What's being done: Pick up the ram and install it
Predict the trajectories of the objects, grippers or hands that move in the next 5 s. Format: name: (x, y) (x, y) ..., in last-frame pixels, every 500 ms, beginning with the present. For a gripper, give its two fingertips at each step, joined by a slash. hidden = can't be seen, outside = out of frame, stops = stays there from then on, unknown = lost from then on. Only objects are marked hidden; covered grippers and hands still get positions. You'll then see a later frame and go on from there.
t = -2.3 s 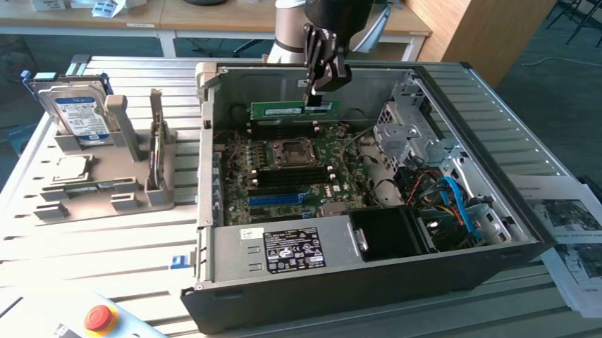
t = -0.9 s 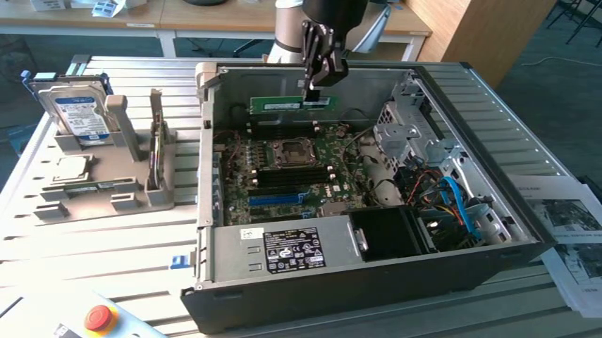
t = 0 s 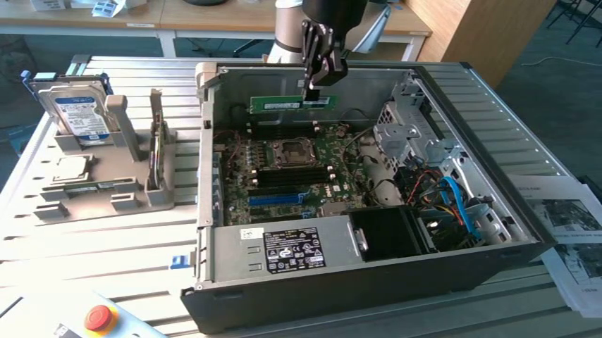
green RAM stick: (293, 104) (293, 106) (293, 108) (292, 112) (292, 116) (291, 121) (290, 126) (289, 129) (288, 133) stops
gripper: (309, 97)/(310, 98) (309, 98)/(309, 99) (309, 101)/(309, 101) (308, 104)/(309, 104) (308, 108)/(308, 109) (307, 113)/(307, 113) (306, 117)/(307, 118) (305, 121)/(306, 122) (305, 125)/(305, 126) (304, 129)/(304, 130) (303, 132)/(303, 133)

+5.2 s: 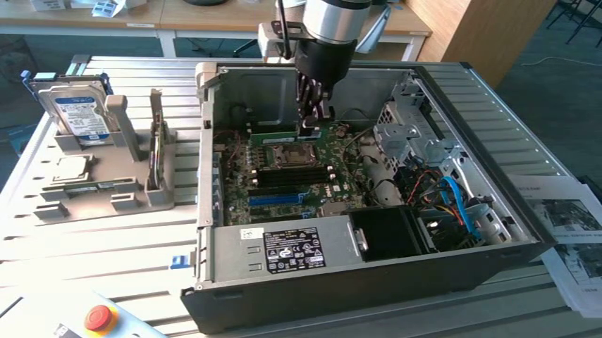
green RAM stick: (287, 139) (287, 139) (287, 139) (288, 139) (289, 141) (292, 144) (293, 147) (293, 150) (293, 151) stops
gripper: (303, 132)/(303, 133) (303, 133)/(304, 134) (303, 133)/(304, 134) (304, 133)/(304, 134) (305, 134)/(305, 135) (307, 137)/(308, 138) (308, 140)/(308, 141) (308, 143)/(308, 144) stops

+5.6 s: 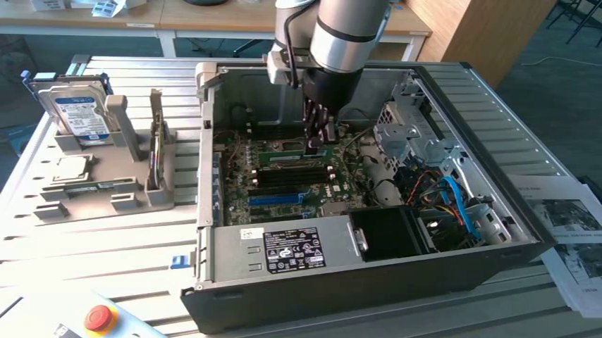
green RAM stick: (294, 157) (295, 158) (295, 160) (296, 161) (296, 162) (296, 165) (295, 166) (295, 168) stops
gripper: (309, 150)/(309, 151) (309, 154)/(309, 155) (308, 155)/(309, 155) (311, 155)/(312, 155) (311, 156)/(311, 157) (311, 159)/(311, 160) (310, 160)/(311, 161) (311, 161)/(311, 162) stops

